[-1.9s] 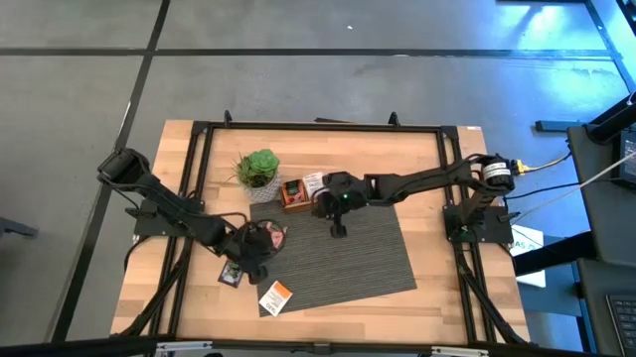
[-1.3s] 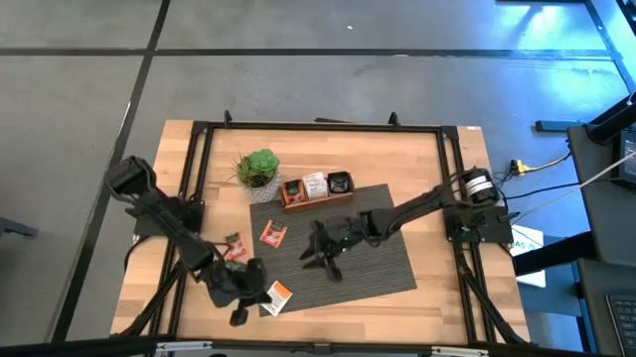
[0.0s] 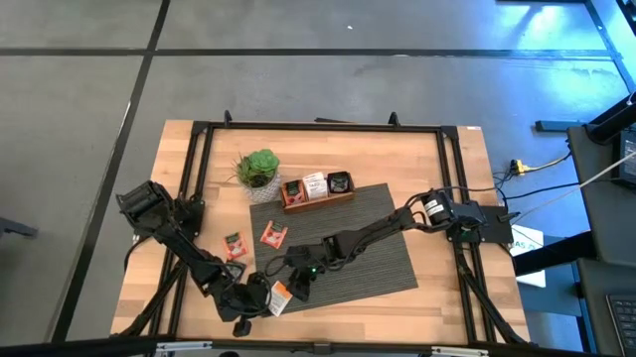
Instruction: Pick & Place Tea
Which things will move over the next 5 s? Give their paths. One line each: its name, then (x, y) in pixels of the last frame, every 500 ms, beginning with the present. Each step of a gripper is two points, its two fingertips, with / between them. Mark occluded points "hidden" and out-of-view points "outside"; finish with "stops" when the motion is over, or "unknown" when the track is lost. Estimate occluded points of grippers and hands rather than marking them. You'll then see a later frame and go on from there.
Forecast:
white and orange tea packet: (276, 297) (278, 296) (279, 299) (280, 300) (279, 301) (287, 294) (307, 269) (321, 242) (324, 230) stops
robot's left gripper: (271, 313)/(270, 314) (275, 308)/(274, 309) (274, 309)/(274, 310) (274, 309)/(274, 310) (273, 309)/(273, 311) (269, 327)/(268, 328) (292, 290)/(292, 292) (316, 244)/(317, 253) (322, 231)/(323, 243) stops
robot's right gripper: (287, 291)/(290, 283) (287, 294)/(290, 285) (285, 300)/(287, 292) (283, 303)/(284, 295) (284, 301)/(284, 299) (289, 299)/(289, 299) (318, 261)/(318, 260) (335, 238)/(335, 237) (335, 228)/(335, 227) (334, 232)/(334, 232) (334, 233)/(334, 232)

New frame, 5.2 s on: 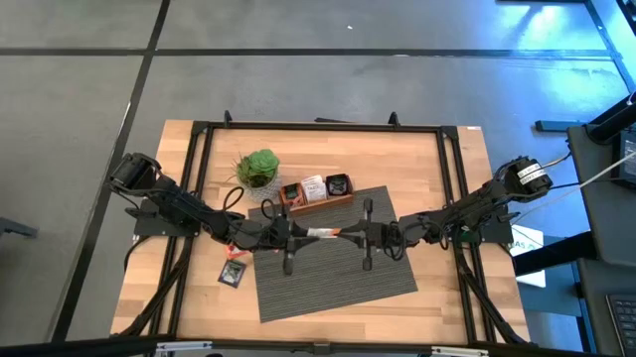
white and orange tea packet: (323, 233) (320, 234) (318, 235) (317, 236) (317, 236) (317, 237) (318, 232) (317, 213) (315, 187) (313, 189) (313, 192)
robot's left gripper: (320, 236)/(320, 238) (317, 238)/(317, 238) (309, 237)/(309, 237) (311, 242)/(311, 242) (311, 242)/(311, 242) (311, 242)/(311, 242) (307, 241)/(307, 246) (288, 276)/(285, 284) (282, 295)/(277, 304) stops
robot's right gripper: (334, 234)/(334, 232) (338, 237)/(339, 225) (334, 236)/(333, 225) (317, 234)/(317, 224) (314, 242)/(313, 232) (314, 237)/(314, 237) (314, 234)/(314, 234) (321, 202)/(321, 201) (315, 188)/(315, 188) stops

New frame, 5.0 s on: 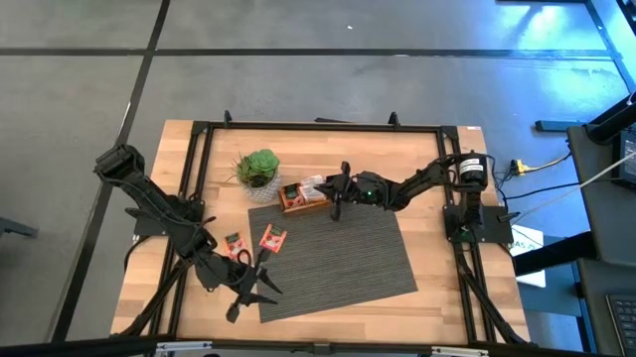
robot's left gripper: (281, 295)/(277, 303) (281, 295)/(277, 303) (281, 295)/(277, 303) (283, 281)/(281, 290) (271, 250)/(273, 257) (270, 239)/(273, 246) (270, 247)/(272, 254) stops
robot's right gripper: (314, 188)/(314, 187) (317, 191)/(317, 191) (318, 184)/(320, 178) (319, 196)/(321, 188) (318, 239)/(317, 230) (307, 238)/(307, 229) (292, 238)/(294, 230) (283, 244)/(289, 230) (283, 239)/(290, 228) (283, 242)/(290, 233) (281, 244)/(285, 237)

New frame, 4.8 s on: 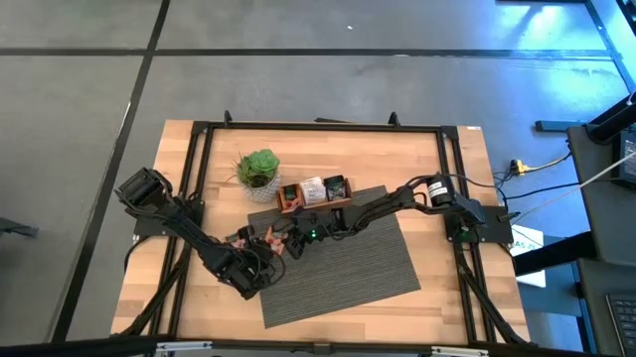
red tea packet: (274, 241) (273, 242) (274, 243) (278, 236) (287, 212) (296, 201) (296, 202) (295, 202) (293, 201) stops
robot's left gripper: (270, 249)/(272, 255) (270, 249)/(272, 256) (270, 250)/(272, 257) (268, 257)/(269, 264) (265, 254)/(266, 262) (265, 254)/(266, 261) (265, 253)/(267, 261) (265, 253)/(267, 261) (265, 253)/(267, 261) (265, 254)/(266, 262) (241, 249)/(244, 254)
robot's right gripper: (282, 242)/(287, 234) (281, 242)/(284, 238) (284, 239)/(284, 239) (282, 232)/(282, 232) (298, 206)/(298, 206) (299, 196)/(299, 196) (299, 197)/(299, 197) (299, 198)/(299, 198) (299, 198)/(299, 197) (294, 191)/(295, 183) (292, 210)/(292, 201)

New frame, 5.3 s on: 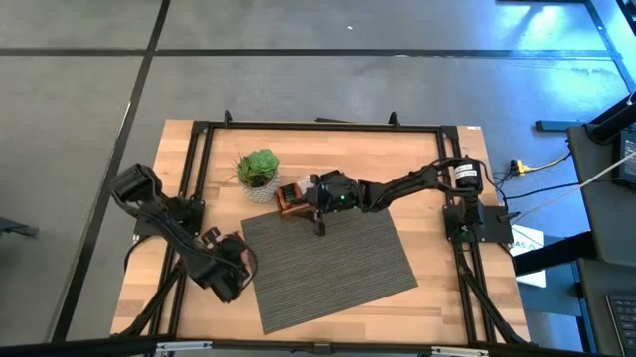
red tea packet: (235, 252) (236, 250) (244, 253) (248, 257) (249, 259) stops
robot's left gripper: (235, 249)/(239, 254) (236, 253)/(239, 259) (241, 261)/(243, 267) (245, 266)/(244, 272) (246, 266)/(244, 273) (249, 264)/(247, 270) (251, 263)/(250, 270) (252, 263)/(250, 270) (251, 264)/(250, 271) (247, 269)/(246, 276) (246, 267)/(245, 274)
robot's right gripper: (291, 214)/(291, 204) (287, 212)/(288, 203) (268, 231)/(269, 221) (257, 247)/(261, 239) (259, 247)/(262, 239) (261, 257)/(265, 250) (260, 256)/(264, 249) (263, 252)/(265, 248) (264, 249)/(264, 248) (264, 250)/(264, 250) (264, 256)/(264, 254)

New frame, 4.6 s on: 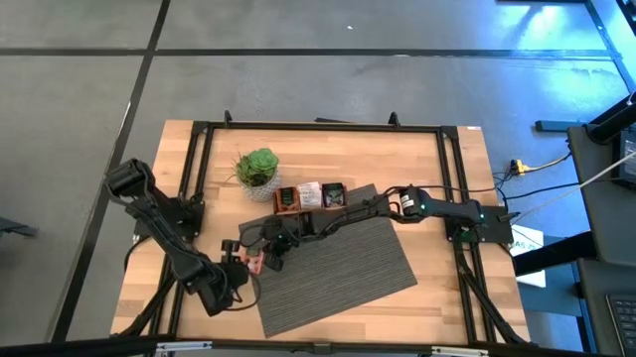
red tea packet: (250, 261) (251, 263) (253, 262) (255, 262) (257, 261) (258, 261) (258, 262) hidden hidden (297, 206) (294, 204)
robot's left gripper: (246, 269)/(245, 276) (246, 267)/(245, 274) (246, 267)/(245, 274) (250, 264)/(249, 271) (250, 264)/(249, 271) (252, 262)/(252, 269) (251, 262)/(251, 269) (253, 261)/(253, 269) (250, 263)/(251, 271) (251, 260)/(252, 268) (253, 257)/(254, 264)
robot's right gripper: (264, 251)/(264, 251) (263, 256)/(264, 253) (261, 256)/(264, 251) (263, 258)/(266, 253) (268, 260)/(270, 254) (267, 262)/(269, 257) (269, 257)/(269, 256) (274, 255)/(274, 255) (308, 220)/(308, 220) (302, 199)/(302, 199) (298, 201)/(298, 200)

